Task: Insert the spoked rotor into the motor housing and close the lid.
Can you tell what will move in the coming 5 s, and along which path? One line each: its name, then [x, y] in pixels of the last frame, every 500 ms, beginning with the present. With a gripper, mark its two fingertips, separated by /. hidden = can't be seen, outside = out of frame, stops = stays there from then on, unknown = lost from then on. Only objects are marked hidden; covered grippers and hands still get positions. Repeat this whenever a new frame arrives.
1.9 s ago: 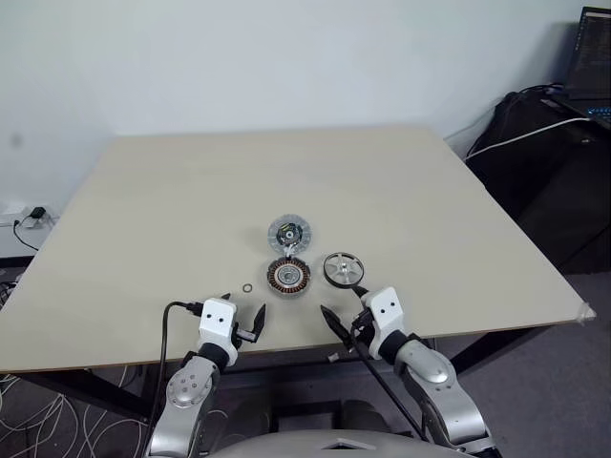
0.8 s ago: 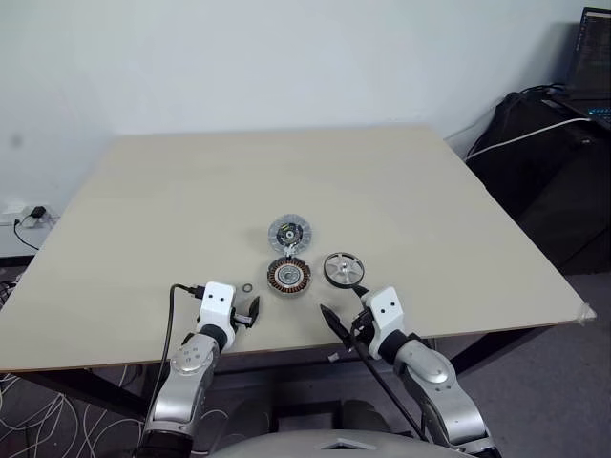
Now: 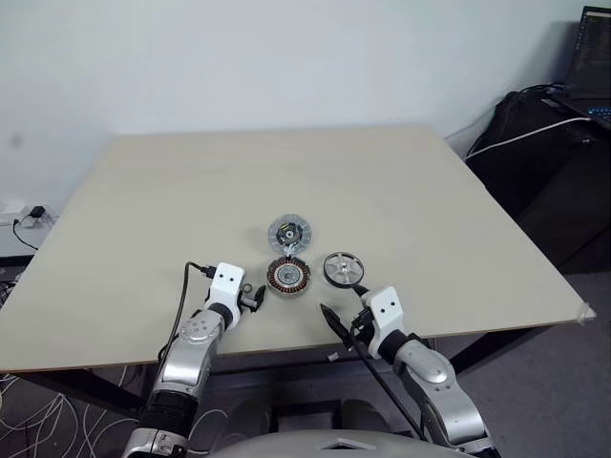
small metal ring: [247, 287] hidden hidden hidden hidden hidden hidden [289, 278] hidden hidden hidden
left gripper: [237, 278]/[265, 285] [246, 281]/[262, 285] [243, 284]/[252, 285] [253, 261]/[260, 263] [281, 267]/[288, 270] [285, 270]/[300, 276] [269, 266]/[294, 274] [227, 287]/[247, 289] [238, 291]/[249, 292] [249, 296]/[253, 296] [251, 299]/[255, 299]
right gripper: [321, 304]/[352, 285] [321, 304]/[352, 284] [321, 304]/[352, 284] [320, 303]/[351, 283] [320, 302]/[352, 283] [320, 302]/[352, 283] [320, 300]/[350, 282] [315, 293]/[338, 280] [298, 285]/[310, 277] [282, 277]/[286, 273] [282, 276]/[286, 272]

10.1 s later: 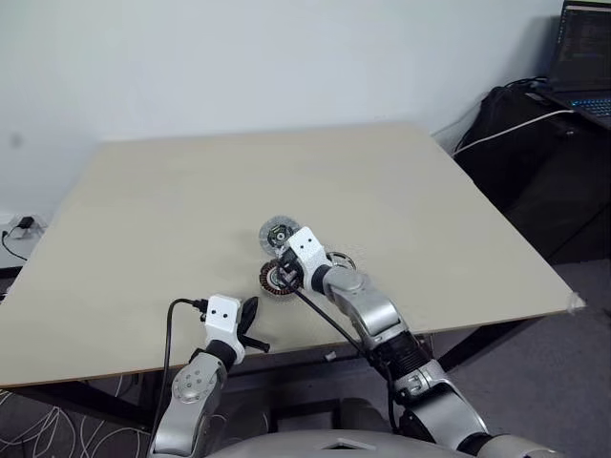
spoked rotor: [336, 269] [336, 269] [337, 269] [336, 269] [338, 269] [337, 269] [334, 269] [329, 266] [328, 257] [283, 255] [275, 266]
right gripper: [276, 267]/[281, 263] [282, 269]/[287, 265] [291, 261]/[295, 258] [346, 274]/[349, 271] [349, 262]/[353, 258] [343, 267]/[347, 261] [335, 268]/[340, 262] [337, 273]/[341, 268] [339, 264]/[342, 260] [295, 260]/[298, 257] [286, 270]/[289, 266]

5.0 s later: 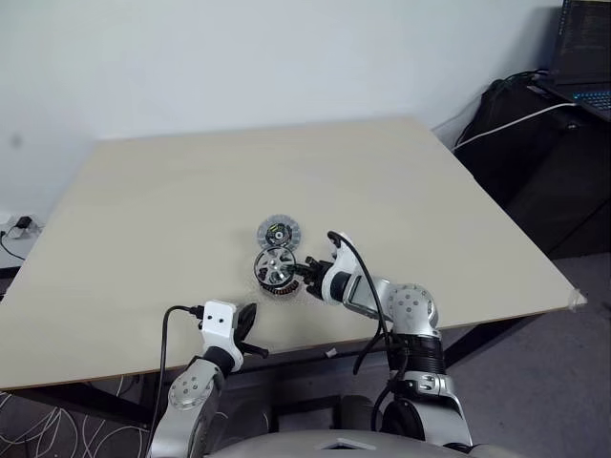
spoked rotor: [275, 266] [277, 266] [276, 270] [283, 273] stops
right gripper: [286, 270]/[289, 266] [288, 271]/[291, 267] [287, 274]/[290, 270] [290, 262]/[294, 257] [299, 274]/[302, 270] [279, 271]/[283, 268] [276, 271]/[279, 267] [289, 280]/[290, 273] [298, 281]/[293, 268] [305, 282]/[296, 268] [305, 283]/[295, 267]

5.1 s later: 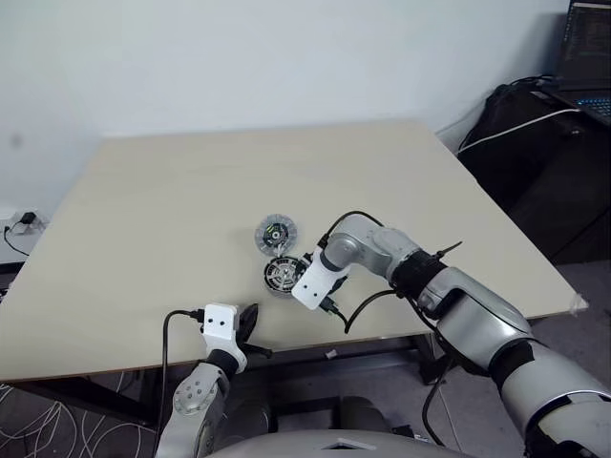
spoked rotor: [284, 274] [286, 275] [298, 274] [307, 276] [319, 284] [323, 284] [311, 281] [292, 276] [270, 283] stops
motor housing with copper coils: [284, 278] [286, 278] [297, 277] [305, 280] [316, 289] [321, 287] [309, 284] [290, 279] [270, 285] stops
round grey motor lid: [276, 236] [277, 236] [306, 237] [323, 244] [344, 269] [356, 286] [346, 291] [329, 283] [307, 271] stops
right gripper: [305, 283]/[295, 266] [306, 287]/[291, 266] [311, 291]/[296, 264] [314, 294]/[300, 265] [319, 302]/[307, 273] [318, 302]/[311, 273] [301, 297]/[300, 270] [281, 288]/[283, 266] [251, 280]/[256, 273] [264, 275]/[269, 269] [294, 281]/[298, 274]

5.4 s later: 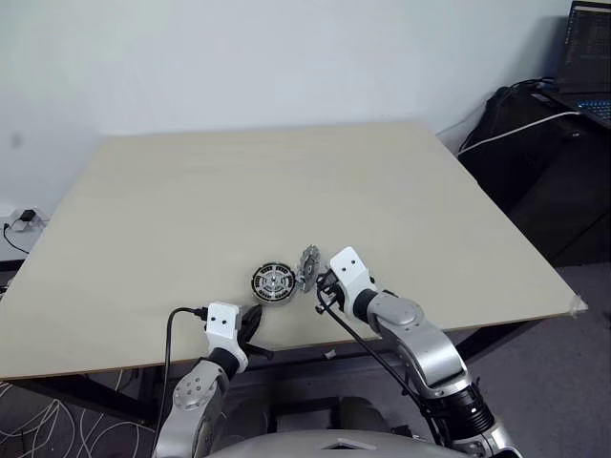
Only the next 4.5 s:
round grey motor lid: [308, 268] [293, 272] [273, 276] [271, 278] [271, 277] [271, 278] [272, 278] stops
right gripper: [318, 285]/[322, 278] [296, 283]/[300, 275] [269, 281]/[273, 274] [261, 283]/[273, 267] [254, 284]/[276, 258] [254, 284]/[279, 258] [258, 284]/[280, 261] [260, 287]/[281, 264] [260, 289]/[279, 267] [261, 289]/[277, 267]

